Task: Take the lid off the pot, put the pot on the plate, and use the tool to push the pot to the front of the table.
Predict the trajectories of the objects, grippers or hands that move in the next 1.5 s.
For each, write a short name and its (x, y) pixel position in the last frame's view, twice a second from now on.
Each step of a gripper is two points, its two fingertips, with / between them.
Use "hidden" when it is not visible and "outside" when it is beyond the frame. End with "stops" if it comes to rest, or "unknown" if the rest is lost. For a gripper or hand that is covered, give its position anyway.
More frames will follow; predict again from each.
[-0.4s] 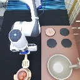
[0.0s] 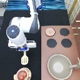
cream slotted spatula: (25, 55) (26, 51) (28, 48) (28, 45)
gripper: (24, 48)/(26, 48) (25, 44)/(27, 44) (27, 42)/(29, 42) (27, 40)/(29, 40)

